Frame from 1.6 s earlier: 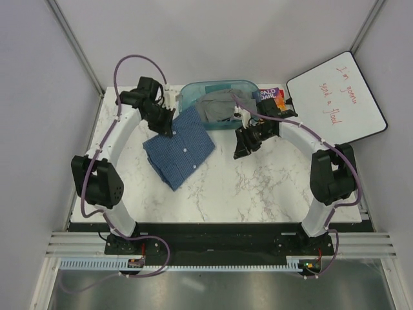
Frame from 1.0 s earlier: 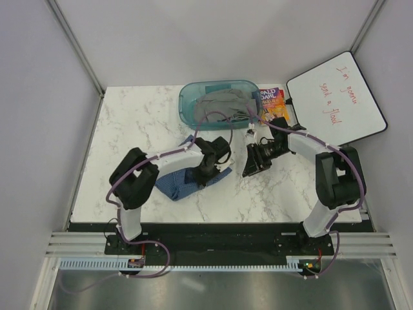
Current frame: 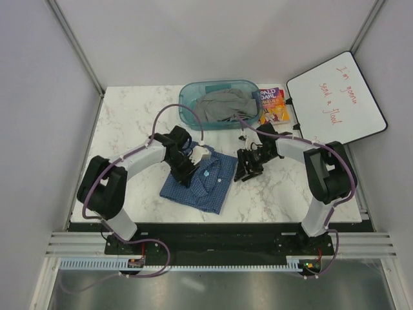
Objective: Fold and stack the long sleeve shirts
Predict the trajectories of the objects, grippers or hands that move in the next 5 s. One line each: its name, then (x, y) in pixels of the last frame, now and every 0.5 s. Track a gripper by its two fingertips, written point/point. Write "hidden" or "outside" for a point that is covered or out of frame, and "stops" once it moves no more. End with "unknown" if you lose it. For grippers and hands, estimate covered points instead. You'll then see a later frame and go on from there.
blue checked shirt: (199, 178) (200, 187) (201, 196) (204, 190) (207, 185) (208, 186) stops
robot's left gripper: (188, 184)/(189, 186) (228, 189)/(231, 193) (179, 157)/(184, 159) (166, 160)/(170, 159) (171, 172)/(177, 172) (193, 192)/(195, 192) (178, 167)/(184, 169) (187, 170)/(194, 176) (192, 174)/(193, 175) (197, 165)/(197, 165) (195, 161)/(195, 162)
robot's right gripper: (235, 180)/(242, 180) (243, 177)/(250, 177) (228, 182)/(229, 181) (216, 163)/(215, 157) (212, 154)/(214, 150) (222, 159)/(224, 156) (215, 156)/(216, 153) (211, 159)/(213, 157) (209, 163)/(211, 162) stops

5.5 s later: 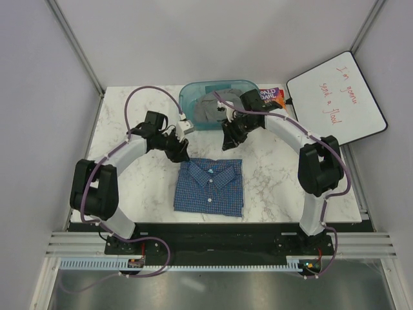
blue checked shirt: (209, 187) (209, 187) (209, 187) (209, 187) (209, 187) (209, 187) (209, 187) (210, 182) (209, 176) (208, 175) (205, 174)
robot's left gripper: (187, 154)/(190, 160) (190, 158)/(194, 163) (191, 160)/(195, 165) (193, 161)/(196, 164) (194, 162)/(194, 162) (194, 162)/(194, 162) (194, 162)/(194, 162) (192, 157)/(192, 157) (189, 160)/(189, 160) (185, 141)/(191, 147) (194, 176)/(199, 173)
robot's right gripper: (223, 149)/(226, 146) (226, 166)/(228, 162) (228, 169)/(232, 165) (230, 168)/(231, 168) (229, 163)/(229, 163) (228, 167)/(231, 164) (230, 168)/(230, 168) (228, 155)/(228, 155) (225, 153)/(225, 153) (222, 143)/(229, 138) (220, 177)/(225, 177)

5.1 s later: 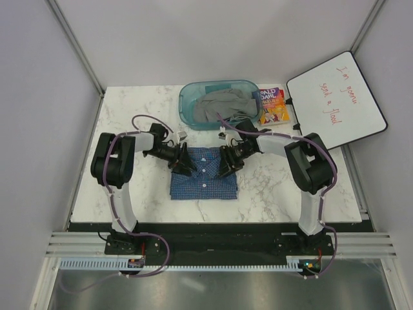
blue checked shirt: (204, 174) (190, 171) (184, 168) (159, 157) (131, 143) (130, 134) (130, 134) (133, 131) (136, 116) (138, 106) (138, 105)
robot's left gripper: (191, 174)/(196, 170) (153, 155)/(165, 155) (182, 163)/(194, 172) (138, 161)/(152, 165) (123, 136)/(135, 142) (116, 115)/(132, 123) (122, 162)/(137, 167) (122, 156)/(138, 159) (128, 136)/(143, 136) (132, 124)/(147, 124) (128, 99)/(148, 104)
robot's right gripper: (218, 177)/(223, 176) (213, 146)/(223, 142) (226, 149)/(238, 142) (230, 150)/(242, 143) (232, 149)/(245, 142) (241, 141)/(255, 135) (246, 142)/(260, 135) (245, 144)/(259, 137) (245, 146)/(259, 141) (244, 143)/(258, 138) (256, 130)/(271, 125)

